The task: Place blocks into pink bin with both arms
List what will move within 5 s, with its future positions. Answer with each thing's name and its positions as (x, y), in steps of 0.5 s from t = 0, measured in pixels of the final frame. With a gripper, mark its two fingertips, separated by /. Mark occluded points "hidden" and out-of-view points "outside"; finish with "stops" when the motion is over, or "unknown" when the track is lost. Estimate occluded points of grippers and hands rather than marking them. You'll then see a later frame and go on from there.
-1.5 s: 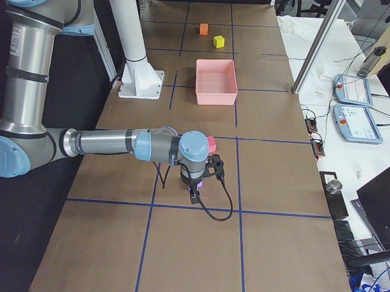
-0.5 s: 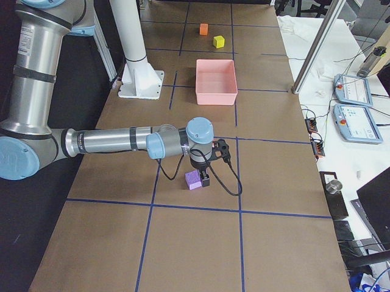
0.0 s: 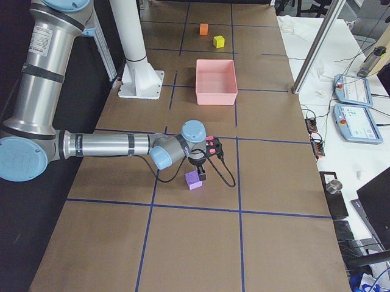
purple block: (193, 180) (194, 181) (195, 182) (200, 160) (207, 127) (212, 103) (214, 97) (216, 91) stops
robot's left gripper: outside outside outside outside outside outside outside outside (220, 12)/(219, 17) (216, 28)/(219, 33) (213, 36)/(217, 41)
robot's right gripper: (197, 161)/(202, 178) (193, 168)/(198, 185) (191, 175)/(196, 190) (196, 169)/(199, 179) (208, 124)/(210, 134) (214, 85)/(214, 92) (217, 69)/(215, 78) (219, 69)/(218, 79) (226, 81)/(226, 93) (235, 96)/(239, 109) (237, 108)/(243, 122)

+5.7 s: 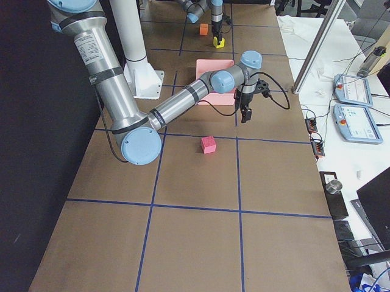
red block: (208, 145) (208, 145) (208, 145) (208, 145) (208, 145) (208, 145) (208, 145) (208, 145) (212, 134) (217, 116) (221, 99)
yellow block: (219, 41) (221, 41) (223, 40) (228, 38) (217, 63) (214, 73) (214, 77) (215, 80) stops
robot's left gripper: (214, 39)/(218, 44) (214, 41)/(217, 46) (220, 41)/(223, 44) (223, 40)/(226, 44) (213, 50)/(215, 55) (211, 50)/(213, 57) (211, 50)/(213, 57) (211, 50)/(213, 57) (211, 50)/(213, 57) (211, 45)/(212, 52) (220, 28)/(216, 36)
robot's right gripper: (237, 109)/(243, 122) (236, 110)/(242, 123) (230, 115)/(236, 129) (219, 122)/(225, 136) (215, 123)/(221, 137) (210, 125)/(216, 138) (207, 132)/(212, 144) (205, 138)/(210, 151) (205, 141)/(209, 150) (210, 127)/(213, 135) (219, 100)/(221, 109)

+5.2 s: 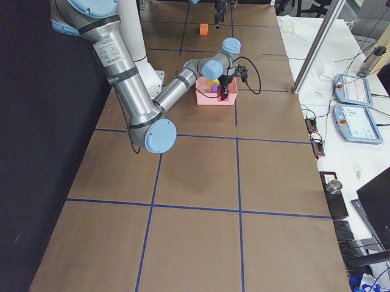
red block: (223, 93) (212, 89) (206, 88) (207, 92) stops
orange block: (204, 29) (204, 29) (204, 29) (204, 29) (204, 29) (204, 29) (204, 29) (204, 29) (207, 28) (210, 28) (210, 37)
robot's left gripper: (222, 22)/(218, 29) (222, 9)/(217, 15) (215, 7)/(210, 13) (211, 8)/(209, 14) (209, 13)/(208, 19) (205, 20)/(204, 25) (202, 23)/(201, 29) (202, 26)/(201, 31) (203, 28)/(202, 32) (210, 28)/(209, 31) (219, 29)/(218, 33)
robot's right gripper: (221, 92)/(222, 100) (213, 75)/(212, 83) (203, 77)/(201, 86) (199, 76)/(198, 86) (199, 77)/(198, 87) (199, 78)/(198, 88) (199, 79)/(198, 89) (199, 79)/(198, 89) (199, 77)/(198, 88) (201, 76)/(200, 86) (206, 82)/(207, 93)

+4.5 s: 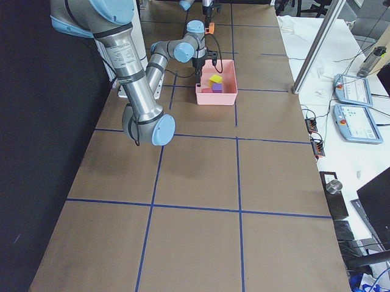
orange block: (210, 28) (210, 37) (211, 46) (208, 59) (205, 75) (204, 80) stops
robot's left gripper: (210, 28)/(209, 31) (219, 29)/(218, 33) (212, 43)/(211, 48) (210, 50)/(209, 56) (216, 37)/(214, 44) (225, 16)/(221, 23) outside/(222, 1) outside outside stops
robot's right gripper: (201, 76)/(200, 86) (206, 82)/(207, 93) (213, 99)/(217, 111) (213, 111)/(219, 124) (210, 127)/(218, 142) (201, 159)/(210, 176) (193, 181)/(201, 201) (192, 182)/(199, 203) stops

